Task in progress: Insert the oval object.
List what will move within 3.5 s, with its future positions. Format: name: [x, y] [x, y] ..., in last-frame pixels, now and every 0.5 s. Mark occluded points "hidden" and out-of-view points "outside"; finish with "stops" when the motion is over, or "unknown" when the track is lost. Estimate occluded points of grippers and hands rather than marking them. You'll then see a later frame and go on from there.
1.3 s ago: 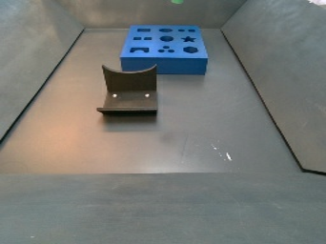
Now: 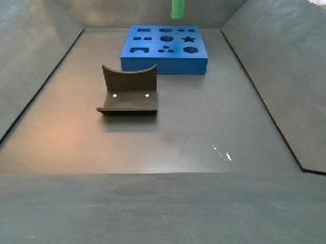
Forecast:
green oval peg: [178, 9] [176, 11] [174, 13] [174, 15] [169, 15] stops

